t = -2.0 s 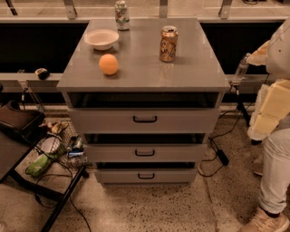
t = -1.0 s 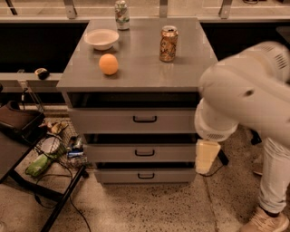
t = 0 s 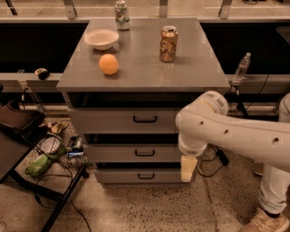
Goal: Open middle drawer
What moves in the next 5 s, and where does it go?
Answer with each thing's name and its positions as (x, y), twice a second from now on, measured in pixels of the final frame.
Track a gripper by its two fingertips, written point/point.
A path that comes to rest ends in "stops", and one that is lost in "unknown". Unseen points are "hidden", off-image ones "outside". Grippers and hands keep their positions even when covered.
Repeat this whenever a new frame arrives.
robot gripper with yellow fingers: (185, 180)/(186, 129) (185, 182)/(186, 133) (184, 186)/(184, 141) (185, 180)/(184, 143) (184, 175)/(183, 142) (183, 174)/(182, 143) (182, 171)/(182, 145) (192, 170)/(191, 157) (194, 169)/(193, 161) (191, 180)/(192, 152) (180, 180)/(185, 145)

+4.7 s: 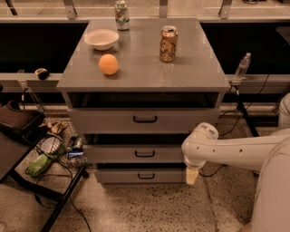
gray drawer with black handle: (145, 149) (145, 149) (145, 149) (145, 150) (145, 152) stops
robot gripper with yellow fingers: (190, 183)/(191, 150) (177, 179)/(182, 145) (172, 177)/(177, 147) (171, 172)/(174, 150) (174, 158)/(174, 153) (174, 159)/(175, 154) (174, 159)/(175, 155) (174, 163)/(175, 153) (174, 172)/(175, 150) (175, 183)/(177, 147) (176, 188)/(177, 152)

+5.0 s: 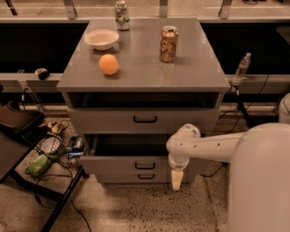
gray drawer with black handle: (145, 155) (145, 157) (145, 159) (145, 161) (145, 165) (145, 166) (145, 168) (145, 172) (145, 174) (145, 175) (145, 177)
robot gripper with yellow fingers: (176, 188)/(177, 152) (177, 183)/(178, 157) (179, 178)/(179, 163) (180, 176)/(180, 168) (181, 184)/(180, 175) (182, 185)/(182, 176) (184, 189)/(183, 180) (186, 196)/(185, 187) (188, 201)/(187, 192) (190, 203)/(189, 194) (191, 206)/(190, 197)

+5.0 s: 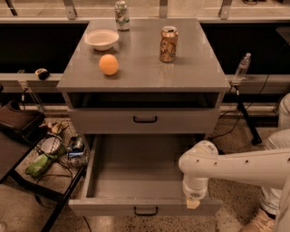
gray drawer with black handle: (145, 177) (145, 177) (145, 177) (145, 178) (145, 178) (145, 178) (145, 180) (145, 185) (145, 188) stops
robot gripper with yellow fingers: (191, 206)/(190, 197) (191, 206)/(190, 197) (192, 213)/(190, 190) (193, 222)/(190, 182) (194, 230)/(191, 179) (199, 230)/(195, 191) (202, 230)/(197, 199) (202, 229)/(199, 214) (203, 229)/(200, 218) (205, 230)/(201, 214) (208, 230)/(202, 202)

